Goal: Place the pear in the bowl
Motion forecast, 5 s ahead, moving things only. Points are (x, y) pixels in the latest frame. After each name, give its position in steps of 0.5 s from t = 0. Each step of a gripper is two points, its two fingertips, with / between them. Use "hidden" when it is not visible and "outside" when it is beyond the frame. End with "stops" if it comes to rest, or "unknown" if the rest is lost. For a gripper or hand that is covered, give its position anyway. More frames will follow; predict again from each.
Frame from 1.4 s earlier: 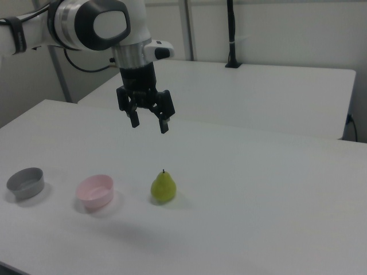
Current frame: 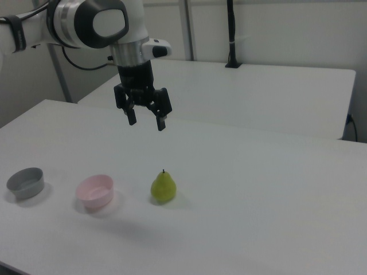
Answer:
green pear: (163, 187) (163, 187) (163, 187) (163, 187) (163, 188) (162, 188) (160, 170) (147, 154) (123, 163) (99, 172) (91, 180)
gripper: (162, 129)/(135, 124) (157, 128)/(131, 123) (157, 132)/(131, 127) (168, 154)/(142, 151) (174, 177)/(149, 174) (173, 192)/(149, 191) (173, 186)/(153, 186) (157, 142)/(135, 143) (97, 140)/(75, 143) (91, 168)/(68, 171) (105, 185)/(83, 188)

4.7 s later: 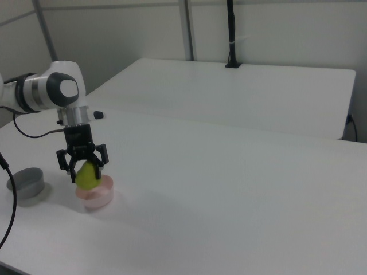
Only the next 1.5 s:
green pear: (88, 176) (94, 183) (97, 187) (98, 187)
gripper: (98, 179)/(76, 182) (106, 188)/(84, 191) (108, 183)/(81, 186) (111, 159)/(85, 162)

